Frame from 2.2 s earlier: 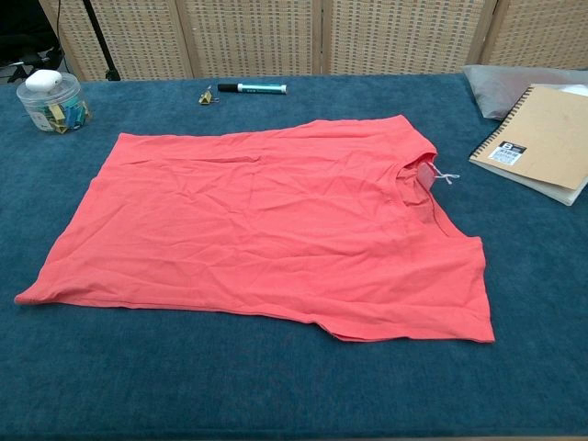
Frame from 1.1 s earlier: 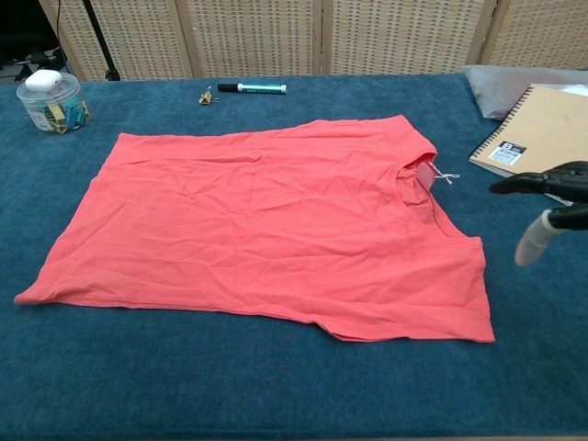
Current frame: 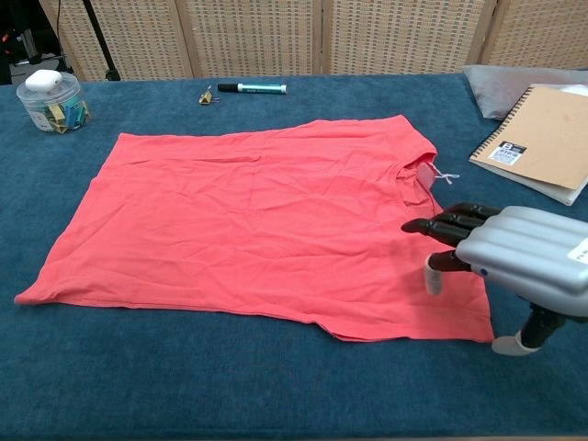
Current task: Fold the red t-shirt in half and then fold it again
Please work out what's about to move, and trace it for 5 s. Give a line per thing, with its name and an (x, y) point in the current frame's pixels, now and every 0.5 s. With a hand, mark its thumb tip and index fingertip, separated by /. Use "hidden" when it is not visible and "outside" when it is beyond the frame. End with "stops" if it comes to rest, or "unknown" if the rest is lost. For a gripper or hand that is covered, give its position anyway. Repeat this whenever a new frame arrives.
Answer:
left robot hand: outside outside outside outside (0, 285)/(10, 205) (11, 304)/(39, 225) (30, 312)/(66, 245) (45, 305)/(73, 257) (50, 297)/(71, 270) (50, 288)/(64, 279) (44, 277)/(56, 280)
right robot hand: (493, 345)/(435, 293) (485, 347)/(435, 301) (458, 312)/(434, 294) (451, 306)/(440, 296) (453, 305)/(443, 295) (456, 302)/(445, 292) stops

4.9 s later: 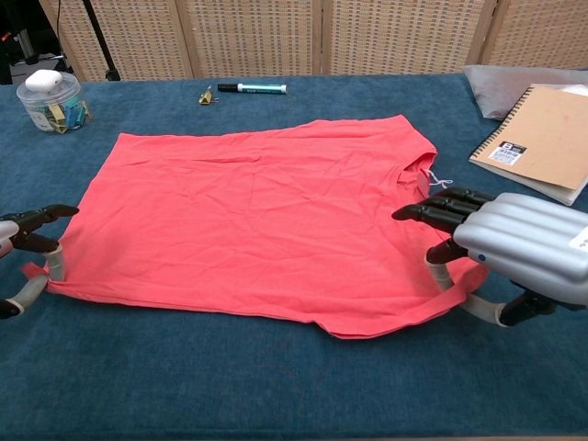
red t-shirt: (267, 227) (265, 235) (262, 246) (262, 285) (258, 233) (253, 216) (256, 203) (258, 200) (258, 192) (257, 194) (254, 199)
left robot hand: (46, 277)/(58, 280) (28, 277)/(41, 280) (5, 277)/(18, 280) (0, 315)/(0, 313) (0, 254)/(0, 248) (19, 173)/(31, 182) (67, 149)/(78, 155) (91, 154)/(99, 160) (92, 159)/(100, 162) (94, 162)/(102, 164) (95, 164)/(106, 150)
right robot hand: (459, 300)/(448, 290) (462, 311)/(450, 301) (468, 327)/(452, 316) (511, 367)/(492, 358) (503, 252)/(488, 241) (476, 156)/(465, 140) (433, 126)/(423, 110) (405, 128)/(397, 113) (408, 127)/(401, 112) (413, 134)/(393, 95) (428, 136)/(391, 65)

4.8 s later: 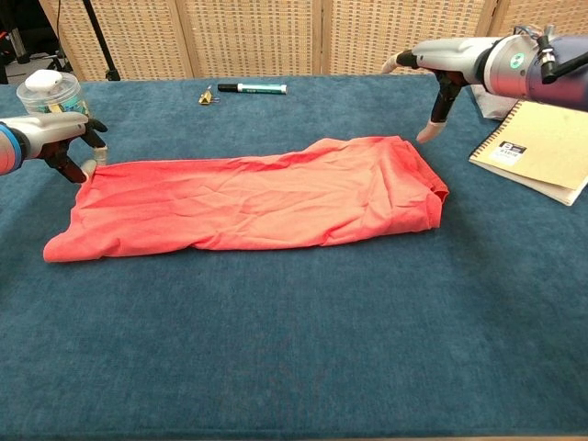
red t-shirt: (254, 198) (254, 199) (254, 199) (254, 199) (254, 199) (254, 199) (254, 199) (254, 199) (254, 199) (254, 199) (235, 197)
left robot hand: (94, 163)/(101, 165) (97, 165)/(113, 126) (72, 176)/(93, 130) (53, 180)/(77, 130) (81, 177)/(99, 136) (99, 178)/(114, 149) (106, 185)/(118, 165) (106, 189)/(115, 173) (104, 188)/(112, 175) (101, 183)/(106, 174) (76, 169)/(80, 160)
right robot hand: (419, 140)/(383, 71) (441, 130)/(402, 57) (516, 119)/(464, 23) outside outside outside outside outside outside outside outside

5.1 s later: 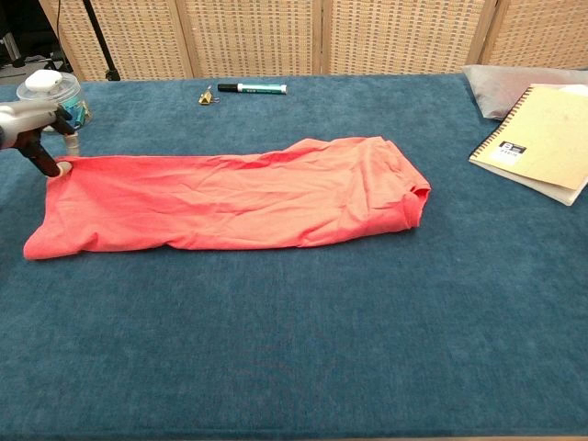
red t-shirt: (231, 197) (152, 201) (53, 214) (46, 217) (90, 198) (107, 198) (128, 198) stops
left robot hand: (70, 165)/(74, 157) outside outside outside (12, 83)/(22, 75) (110, 104)/(119, 99) (153, 119)/(162, 114) (177, 137)/(195, 107) (139, 134)/(164, 64) (89, 159)/(120, 106) (95, 172)/(121, 141)

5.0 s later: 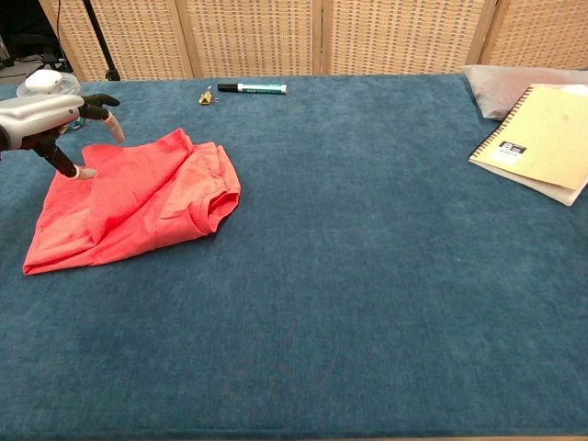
left robot hand: (95, 172)/(121, 141) (103, 168)/(119, 156) (99, 158)/(109, 152) (111, 136)/(122, 132) (138, 139)/(150, 135) (163, 164)/(177, 164) (175, 175)/(237, 107) (148, 154)/(191, 71) (158, 180)/(206, 108) (189, 182)/(242, 115) (204, 187)/(260, 119)

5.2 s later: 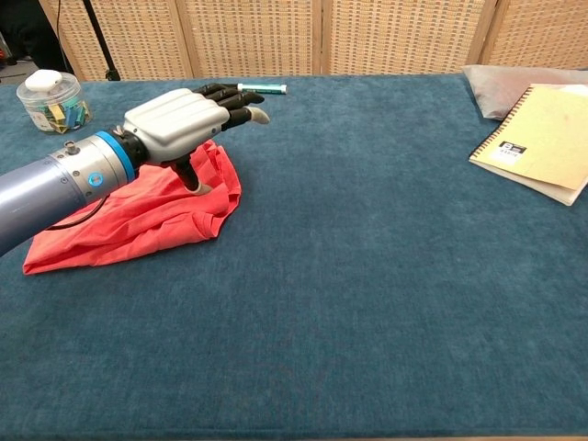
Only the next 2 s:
left robot hand: (210, 189)/(267, 121) (208, 198)/(269, 130) (205, 185)/(257, 108) (167, 140)/(196, 42) (81, 121)/(89, 8)

